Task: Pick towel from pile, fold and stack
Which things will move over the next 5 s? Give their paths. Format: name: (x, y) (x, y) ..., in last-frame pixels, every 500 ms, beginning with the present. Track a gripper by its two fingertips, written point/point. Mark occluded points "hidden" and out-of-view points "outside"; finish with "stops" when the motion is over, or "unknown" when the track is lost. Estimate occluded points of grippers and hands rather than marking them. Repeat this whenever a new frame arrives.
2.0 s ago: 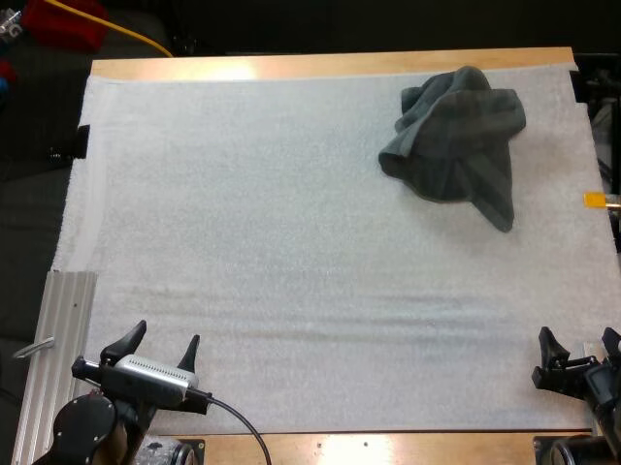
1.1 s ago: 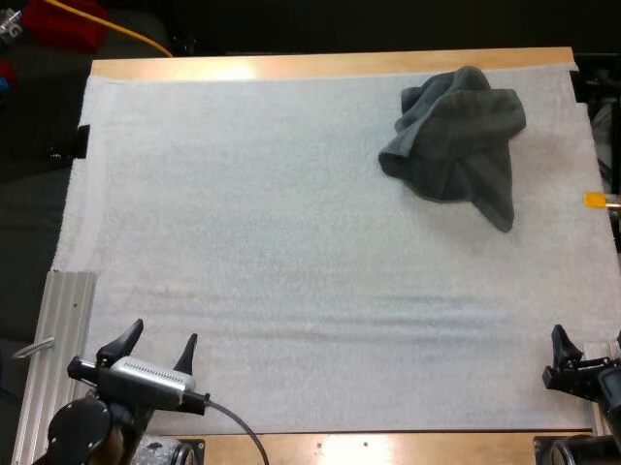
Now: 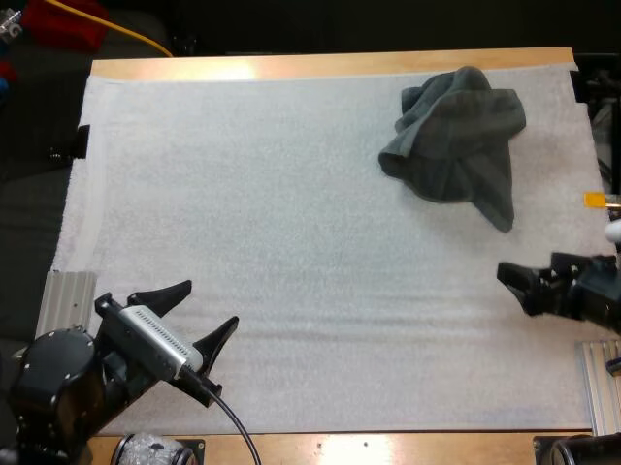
dark gray towel: (449, 139) (449, 139) (449, 139) (449, 139) (449, 139) (449, 139) (449, 138) (447, 138) (432, 148) (409, 180) (364, 216)
robot's right gripper: (503, 273)/(555, 247) (459, 221)/(506, 207) (436, 175)/(479, 175) (408, 159)/(446, 166) (395, 135)/(430, 148) (388, 124)/(417, 136) (400, 139)/(401, 140) (396, 120)/(398, 120) (408, 103)/(409, 102) (375, 130)/(377, 128) (303, 151)/(305, 150)

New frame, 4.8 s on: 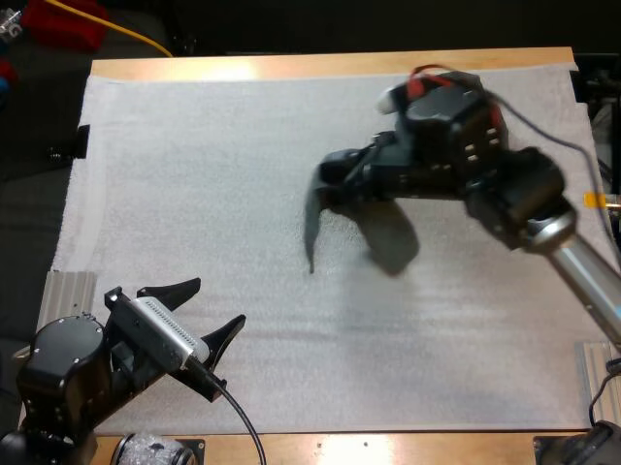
dark gray towel: (366, 207) (361, 230) (360, 251) (375, 263) (389, 276) (394, 305) (396, 329) (400, 339) (402, 345) stops
robot's left gripper: (202, 289)/(241, 318) (202, 293)/(241, 322) (202, 293)/(241, 322) (204, 292)/(243, 320) (214, 286)/(252, 312) (216, 282)/(254, 307) stops
robot's right gripper: (324, 159)/(326, 157) (329, 194)/(330, 192) (383, 272)/(384, 270) (436, 268)/(438, 266) (467, 324)/(469, 322) (445, 377)/(446, 375) (439, 411)/(440, 409) (431, 409)/(443, 388) (431, 353)/(459, 321) (433, 283)/(468, 264) (429, 271)/(459, 259)

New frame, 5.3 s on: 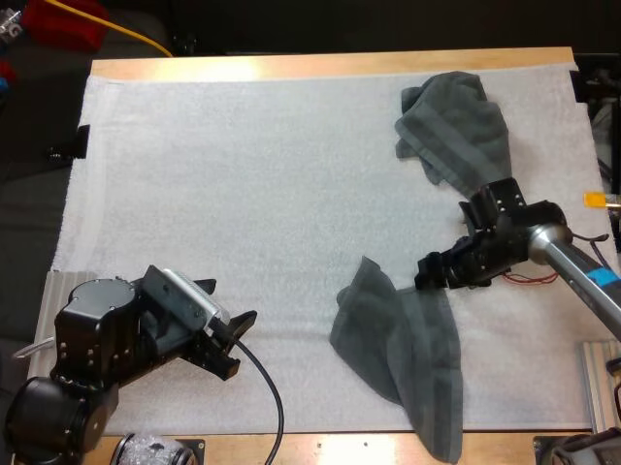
dark gray towel: (404, 348) (404, 348) (408, 342) (387, 293) (380, 298) (399, 319) (410, 328) stops
robot's left gripper: (218, 288)/(255, 312) (218, 288)/(255, 312) (218, 288)/(255, 312) (218, 288)/(255, 312) (218, 288)/(255, 312) (231, 275)/(266, 301) (254, 283)/(283, 321) (278, 281)/(313, 320) (315, 305)/(352, 339) (340, 298)/(377, 329) (341, 294)/(377, 323)
robot's right gripper: (424, 283)/(452, 272) (426, 289)/(439, 284) (428, 264)/(429, 263) (400, 203)/(402, 202) (383, 230)/(384, 228) (413, 263)/(414, 262) stops

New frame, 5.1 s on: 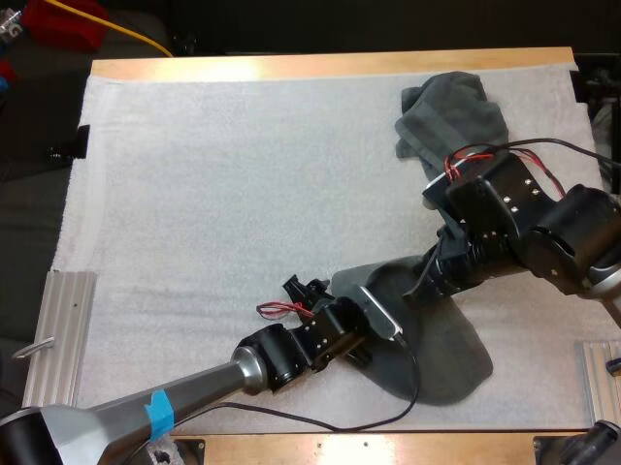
dark gray towel: (410, 328) (410, 329) (393, 301) (383, 285) (388, 297) (388, 320) (381, 332) (375, 329) (373, 304) (375, 283) (376, 280)
robot's left gripper: (337, 291)/(371, 315) (353, 302)/(354, 302) (329, 261)/(329, 261) (315, 245)/(315, 245) (306, 272)/(306, 272) (303, 324)/(303, 324) (305, 326)/(305, 326) (308, 277)/(308, 277) (314, 241)/(314, 241) (314, 213)/(314, 213) (305, 191)/(325, 203)
robot's right gripper: (417, 261)/(418, 259) (419, 259)/(421, 257) (444, 238)/(445, 237) (437, 231)/(438, 229) (455, 252)/(456, 250) (450, 283)/(451, 281) (455, 307)/(456, 305) (444, 259)/(445, 257) (434, 221)/(435, 220) (448, 201)/(449, 200) (437, 192)/(444, 188)

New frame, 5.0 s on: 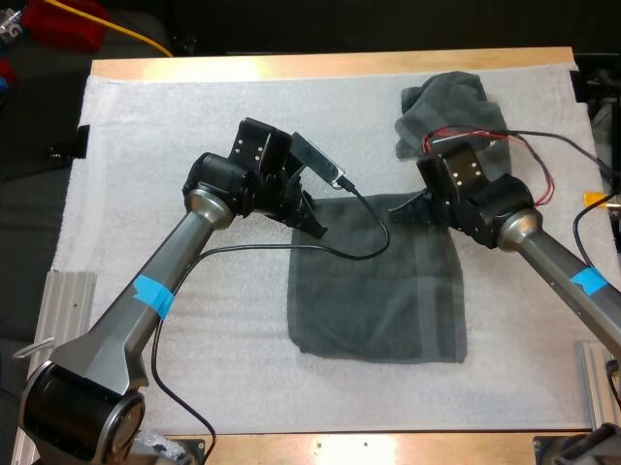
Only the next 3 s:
robot's left gripper: (305, 191)/(325, 203) (283, 216)/(315, 232) (255, 227)/(291, 245) (226, 280)/(263, 300) (207, 348)/(242, 366) (210, 360)/(246, 376) (216, 363)/(250, 379)
robot's right gripper: (437, 192)/(444, 188) (439, 203)/(481, 179) (446, 228)/(491, 203) (486, 287)/(535, 262) (504, 328)/(556, 308) (478, 358)/(523, 342) (450, 363)/(488, 355)

